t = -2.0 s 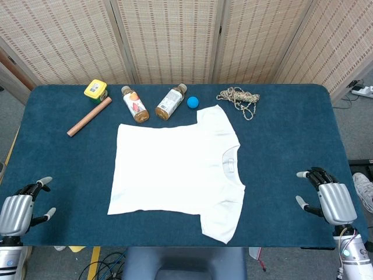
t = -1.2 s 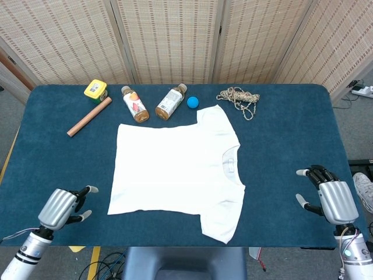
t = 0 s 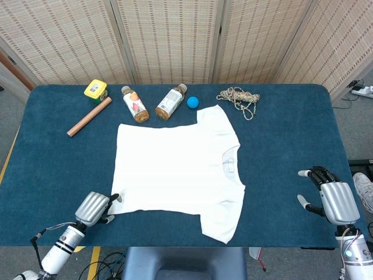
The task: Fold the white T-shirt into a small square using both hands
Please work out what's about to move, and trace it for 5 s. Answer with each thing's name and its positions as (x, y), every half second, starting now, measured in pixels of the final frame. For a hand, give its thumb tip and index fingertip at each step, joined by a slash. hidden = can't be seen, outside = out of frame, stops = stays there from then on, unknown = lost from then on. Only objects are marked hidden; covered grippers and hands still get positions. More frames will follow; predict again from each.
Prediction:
left robot hand: (114, 217)/(121, 201) (114, 214)/(120, 199) (115, 211)/(120, 201) (117, 210)/(120, 204) (117, 210)/(120, 206) (118, 211)/(120, 207) (117, 212)/(119, 208) (117, 212)/(119, 208) (116, 212)/(118, 208) (116, 212)/(118, 208) (114, 213)/(115, 209)
right robot hand: (298, 196)/(299, 173) (300, 196)/(300, 174) (299, 196)/(300, 173) (295, 196)/(295, 174) (280, 201)/(277, 181) (260, 211)/(253, 199) (250, 217)/(245, 207) (242, 218)/(238, 210) (237, 216)/(234, 210) (235, 214)/(233, 210) (238, 213)/(237, 209)

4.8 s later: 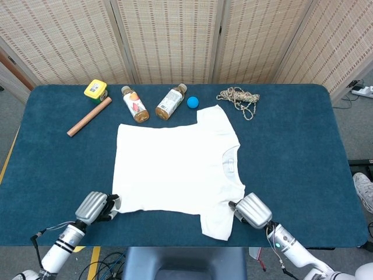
white T-shirt: (180, 171) (180, 171) (176, 180) (175, 194) (175, 205) (174, 209) (175, 203) (177, 194) (177, 190) stops
left robot hand: (116, 212)/(118, 208) (110, 215)/(111, 211) (99, 227)/(100, 222) (91, 242)/(93, 237) (86, 255)/(87, 250) (85, 259)/(87, 254) (92, 242)/(94, 238) (104, 215)/(106, 211) (113, 195)/(115, 191) (115, 185)/(118, 181) (115, 180)/(118, 176)
right robot hand: (235, 213)/(234, 209) (242, 213)/(241, 209) (252, 221)/(250, 216) (257, 238)/(255, 232) (261, 251)/(258, 246) (261, 254)/(258, 248) (260, 240)/(257, 234) (254, 218)/(251, 213) (247, 199)/(244, 194) (242, 189)/(239, 184) (242, 183)/(239, 179)

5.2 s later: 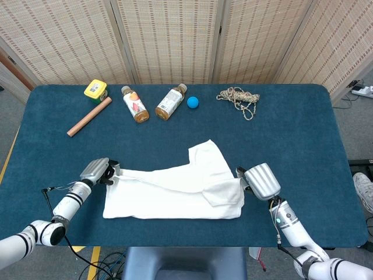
left robot hand: (115, 178)/(118, 174) (115, 176)/(118, 171) (114, 175)/(118, 170) (111, 174)/(117, 166) (109, 173)/(114, 163) (108, 172)/(113, 162) (107, 172)/(112, 162) (105, 172)/(110, 162) (102, 169)/(107, 158) (97, 165)/(101, 154) (95, 168)/(100, 156)
right robot hand: (242, 181)/(240, 177) (238, 177)/(235, 172) (234, 171)/(231, 166) (230, 166)/(228, 162) (229, 163)/(226, 159) (228, 161)/(226, 156) (228, 159)/(226, 154) (227, 161)/(222, 143) (228, 166)/(220, 134) (231, 167)/(223, 133) (221, 189)/(216, 176)

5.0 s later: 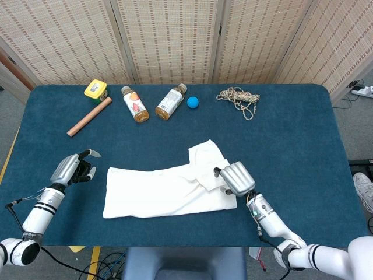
left robot hand: (95, 168)/(100, 156) (94, 170)/(99, 159) (91, 171)/(97, 159) (89, 171)/(94, 160) (88, 172)/(93, 160) (87, 173)/(93, 162) (86, 174)/(91, 162) stops
right robot hand: (221, 189)/(216, 176) (217, 188)/(213, 179) (212, 179)/(208, 173) (206, 162)/(203, 157) (205, 151)/(202, 146) (202, 149)/(199, 142) (203, 149)/(192, 123) (206, 148)/(202, 130) (206, 147)/(203, 138) (207, 148)/(205, 143) (207, 150)/(205, 146)

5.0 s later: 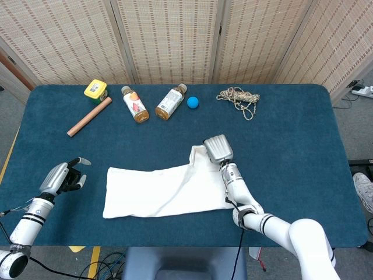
left robot hand: (85, 176)/(90, 164) (86, 177)/(91, 165) (87, 177)/(93, 165) (87, 177)/(93, 165) (86, 177)/(92, 165) (84, 180)/(91, 167) (90, 190)/(99, 175) (104, 193)/(114, 179) (101, 191)/(111, 178) (106, 191)/(117, 180) (108, 191)/(119, 183)
right robot hand: (207, 150)/(205, 146) (216, 170)/(213, 164) (219, 181)/(214, 174) (223, 189)/(214, 175) (231, 194)/(220, 178) (237, 181)/(224, 162) (248, 177)/(237, 155) (255, 178)/(245, 156) (259, 178)/(249, 156) (261, 178)/(252, 155) (262, 178)/(253, 155)

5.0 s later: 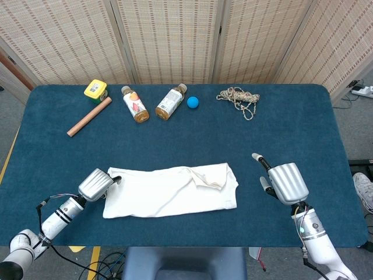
white T-shirt: (171, 191) (171, 191) (171, 191) (171, 191) (169, 191) (155, 190) (131, 190) (113, 189) (119, 189) (134, 189) (143, 189)
left robot hand: (108, 191)/(119, 183) (110, 191)/(118, 186) (115, 192)/(120, 189) (116, 193)/(120, 189) (107, 192)/(112, 188) (85, 190)/(89, 186) (61, 188)/(64, 184) (46, 186)/(49, 182) (69, 184)/(72, 180) (104, 178)/(107, 174) (136, 182)/(139, 177)
right robot hand: (262, 178)/(253, 155) (262, 177)/(254, 154) (263, 177)/(255, 153) (263, 176)/(256, 153) (263, 177)/(255, 153) (260, 176)/(252, 154) (258, 177)/(250, 154) (259, 176)/(252, 153) (263, 176)/(257, 153) (269, 176)/(263, 153) (275, 177)/(269, 153)

